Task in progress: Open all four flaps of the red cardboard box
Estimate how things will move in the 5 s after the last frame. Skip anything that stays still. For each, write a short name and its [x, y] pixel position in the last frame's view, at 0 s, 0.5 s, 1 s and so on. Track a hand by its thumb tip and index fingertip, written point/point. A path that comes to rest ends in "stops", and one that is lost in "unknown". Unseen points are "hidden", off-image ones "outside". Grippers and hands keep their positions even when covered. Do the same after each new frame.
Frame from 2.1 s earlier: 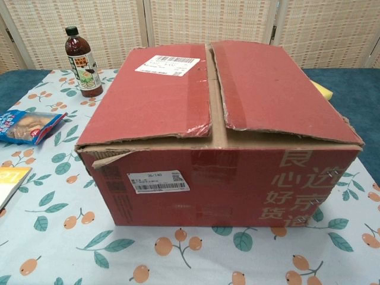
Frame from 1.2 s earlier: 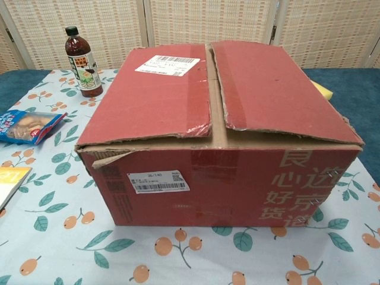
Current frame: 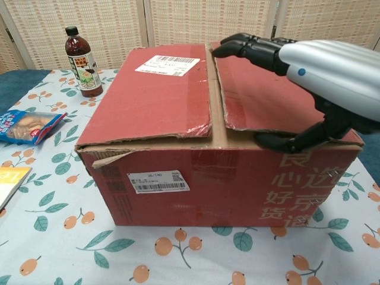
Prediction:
left robot hand: outside outside outside outside outside [12, 62]/[21, 2] [46, 76]/[66, 15] [95, 113]/[129, 31] [119, 141]/[162, 50] [134, 147]/[174, 54] [134, 146]/[173, 52]
right robot hand: [254, 137]/[212, 54] [263, 96]/[243, 16] outside outside outside outside outside outside outside outside outside

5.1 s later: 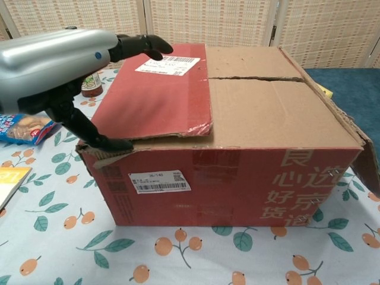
red cardboard box: [217, 135] [217, 135] [217, 135] [217, 134] [210, 132] [203, 130] stops
left robot hand: [133, 145]/[173, 51] [131, 141]/[169, 38] [135, 143]/[171, 38] [142, 141]/[174, 37] [116, 119]/[142, 13] [73, 87]/[90, 0] [42, 66]/[50, 0] outside outside outside outside
right robot hand: outside outside outside outside outside outside outside outside outside [297, 58]/[282, 3] [252, 76]/[233, 23]

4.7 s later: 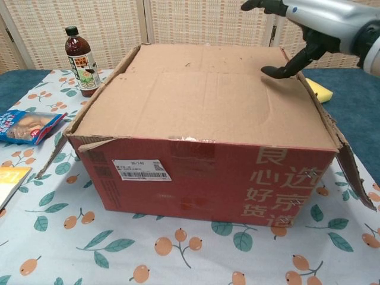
red cardboard box: [202, 131] [202, 131] [202, 131] [204, 125] [208, 121] [211, 119] [211, 121] [211, 127] stops
right robot hand: [261, 69]/[241, 8] [246, 80]/[227, 32] [240, 72]/[220, 15] [237, 31]/[218, 0] outside outside outside outside [259, 30]/[248, 9] [254, 50]/[238, 26] [249, 65]/[227, 39]

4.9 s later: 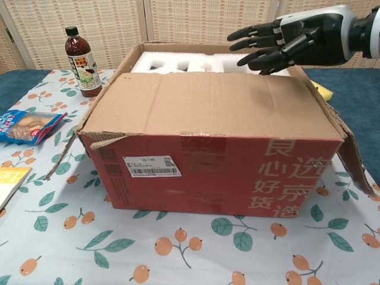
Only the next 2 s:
red cardboard box: [211, 128] [211, 124] [211, 121] [209, 142] [210, 154]
right robot hand: [249, 65]/[227, 39] outside outside [368, 18]/[362, 0] outside

